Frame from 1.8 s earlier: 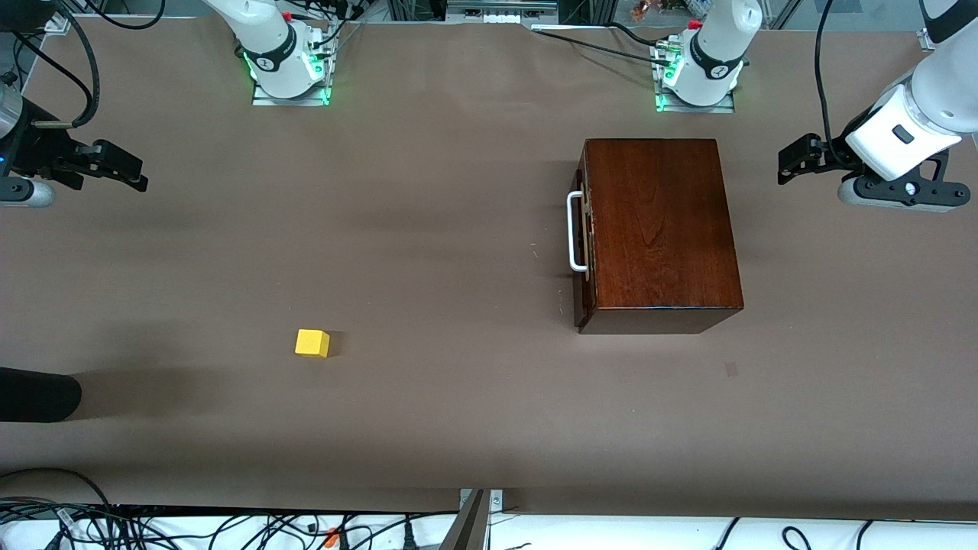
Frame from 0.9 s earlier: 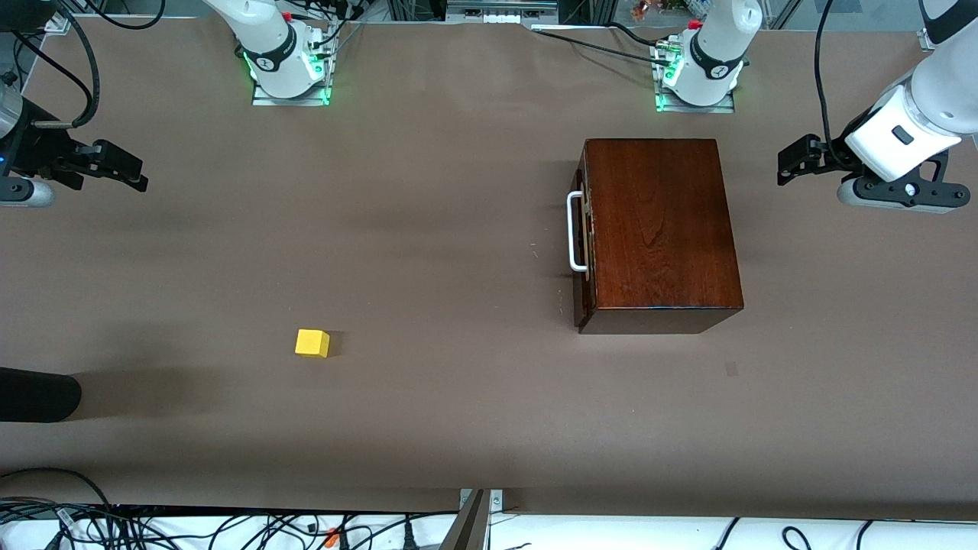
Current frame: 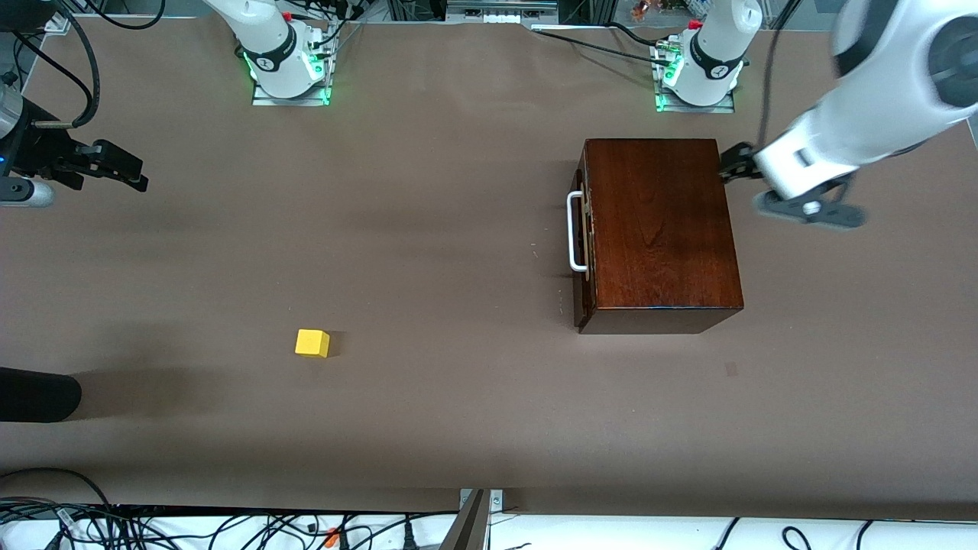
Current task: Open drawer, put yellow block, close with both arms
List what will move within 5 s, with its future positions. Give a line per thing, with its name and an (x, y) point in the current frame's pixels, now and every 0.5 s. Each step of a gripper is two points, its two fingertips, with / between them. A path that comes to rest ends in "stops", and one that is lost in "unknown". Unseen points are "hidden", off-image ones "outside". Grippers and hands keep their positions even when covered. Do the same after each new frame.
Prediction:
wooden drawer with white handle: (645, 234) (645, 234) (645, 234) (645, 234) (645, 234) (645, 234) (644, 234) (640, 234) (631, 234) (625, 234) (619, 234)
robot's left gripper: (724, 179)/(780, 190) (597, 199)/(649, 209) (533, 209)/(580, 214) (526, 230)/(570, 231) (533, 231)/(575, 231) (535, 231)/(576, 230) (533, 235)/(574, 234) (527, 241)/(568, 239) (514, 241)/(556, 240) (509, 241)/(550, 239) (497, 240)/(539, 240)

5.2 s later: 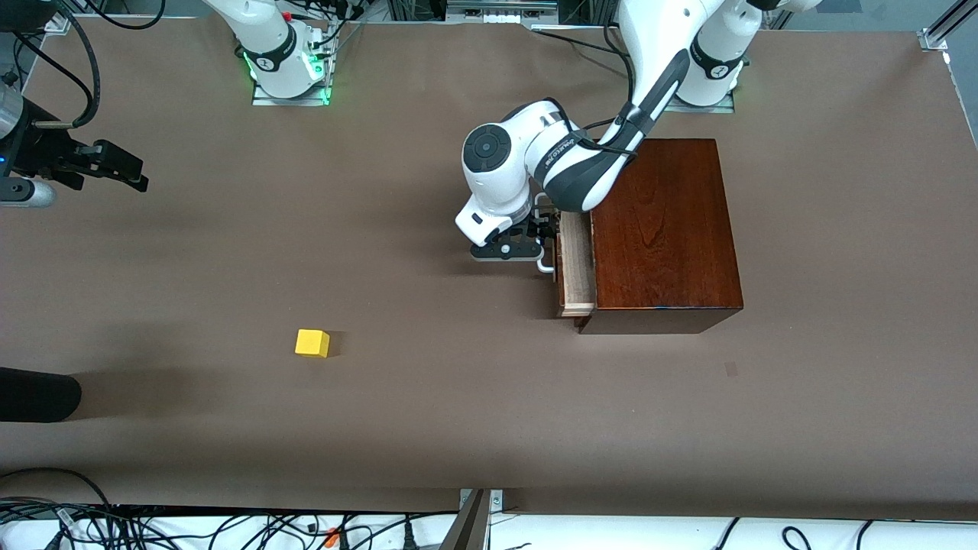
robot's left gripper: (497, 241)/(539, 240) (493, 240)/(535, 240) (485, 238)/(526, 239) (486, 234)/(528, 234) (499, 224)/(544, 225) (609, 229)/(666, 226) (712, 228)/(773, 232) (771, 212)/(833, 219) (772, 196)/(833, 201) (775, 186)/(835, 190) (775, 185)/(835, 190)
robot's right gripper: (84, 184)/(143, 186) (84, 184)/(143, 186) (84, 184)/(143, 186) (84, 184)/(143, 186) (84, 184)/(143, 186) (120, 210)/(180, 206) (196, 252)/(251, 246) (227, 292)/(277, 292) (259, 331)/(304, 333) (280, 344)/(322, 348) (290, 343)/(329, 348)

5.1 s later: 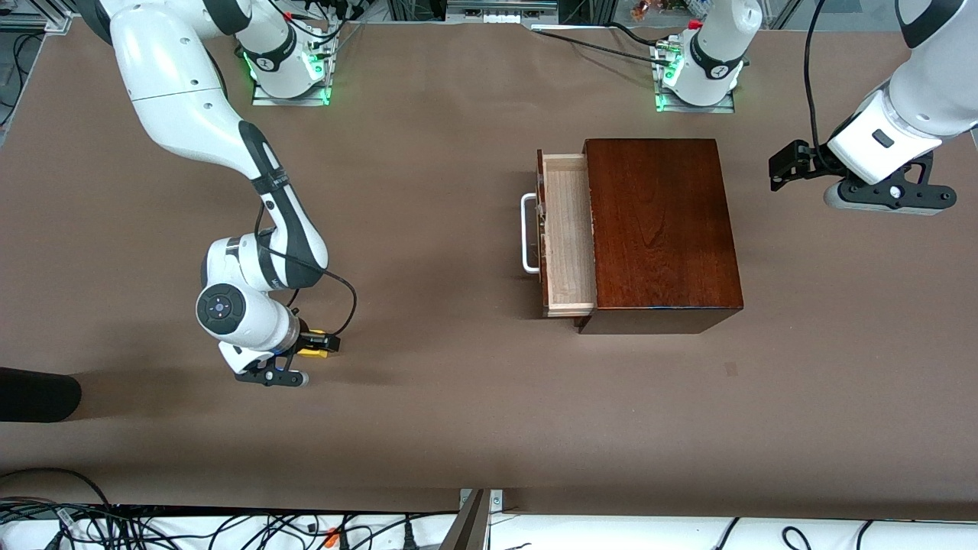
yellow block: (312, 344) (286, 323) (306, 283) (384, 218) (460, 155) (502, 164) (544, 174) (560, 180) (562, 186) stops
robot's right gripper: (292, 343)/(330, 347) (292, 339)/(316, 342) (237, 262)/(267, 266) (325, 197)/(353, 211) (454, 146)/(468, 171) (530, 141)/(536, 165) (557, 157)/(562, 179) (559, 174)/(564, 196) (560, 184)/(564, 205) (557, 179)/(564, 215) (521, 154)/(533, 196)

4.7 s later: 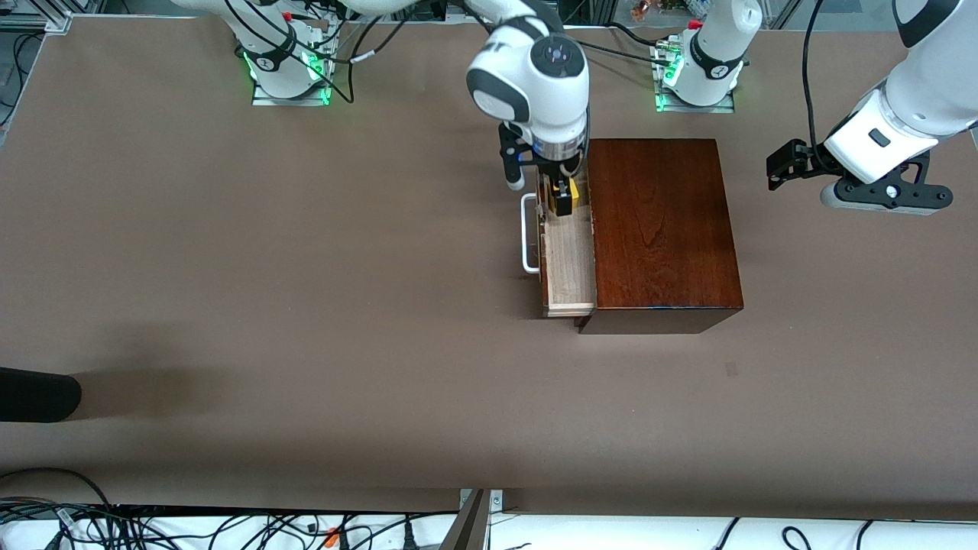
robot's left gripper: (772, 185)/(833, 190) (773, 185)/(834, 190) (770, 185)/(830, 191) (717, 162)/(770, 184) (581, 162)/(615, 201) (498, 177)/(502, 223) (510, 202)/(500, 242) (529, 213)/(518, 252) (531, 214)/(520, 254) (532, 214)/(521, 254) (542, 213)/(532, 254)
robot's right gripper: (553, 173)/(560, 211) (481, 150)/(501, 193) (323, 171)/(368, 207) (192, 184)/(248, 205) (88, 195)/(150, 202) (80, 194)/(141, 199) stops

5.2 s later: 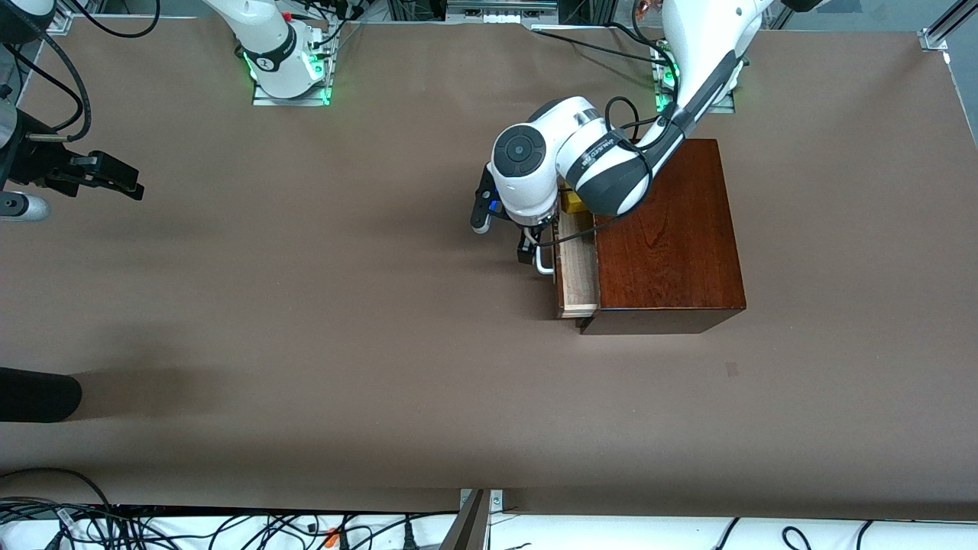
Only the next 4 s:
wooden drawer with white handle: (614, 234) (643, 234) stops
robot's left gripper: (543, 213)/(533, 254) (570, 214)/(563, 256) (572, 216)/(568, 259) (546, 205)/(555, 251) (591, 211)/(619, 256) (681, 206)/(727, 245) (766, 203)/(828, 218) (787, 204)/(848, 207) (790, 205)/(851, 207)

